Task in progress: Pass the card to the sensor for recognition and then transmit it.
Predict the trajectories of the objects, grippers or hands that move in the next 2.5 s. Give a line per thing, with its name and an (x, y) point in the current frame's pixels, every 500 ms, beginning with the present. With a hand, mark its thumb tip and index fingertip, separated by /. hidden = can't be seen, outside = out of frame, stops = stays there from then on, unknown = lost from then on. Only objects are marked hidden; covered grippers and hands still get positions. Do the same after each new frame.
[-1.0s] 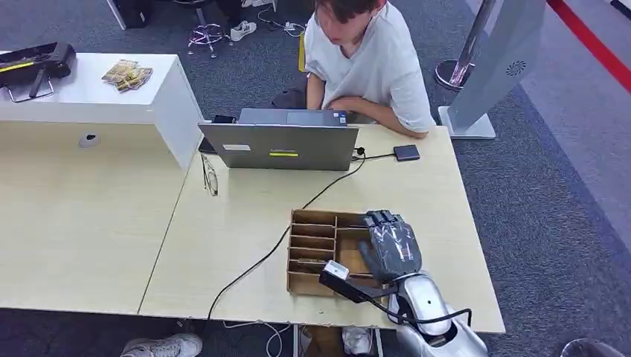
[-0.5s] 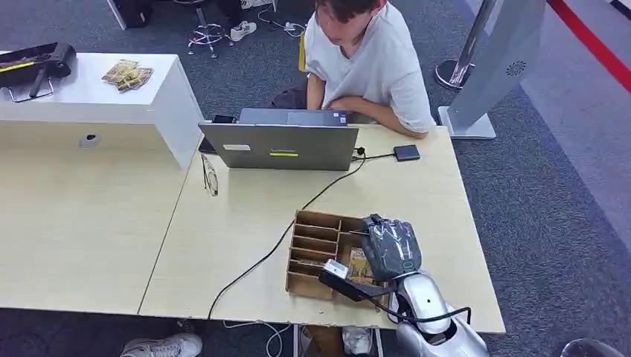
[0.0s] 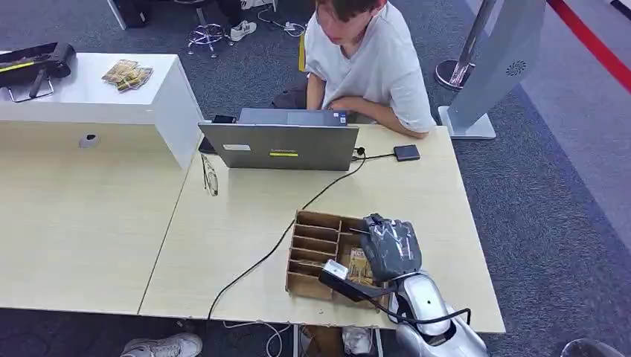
thin yellow card: (364, 232) (366, 222) (368, 207) (369, 199) (360, 175) (347, 145)
gray robot hand: (364, 235)/(367, 225) (361, 226)/(360, 214) (367, 211)/(366, 202) (370, 203)/(370, 195) (362, 179)/(361, 169) (351, 151)/(350, 137)
human hand on the left: outside outside (303, 105)/(299, 111) (300, 64)/(304, 76) (315, 79)/(317, 99) (335, 109)/(331, 138)

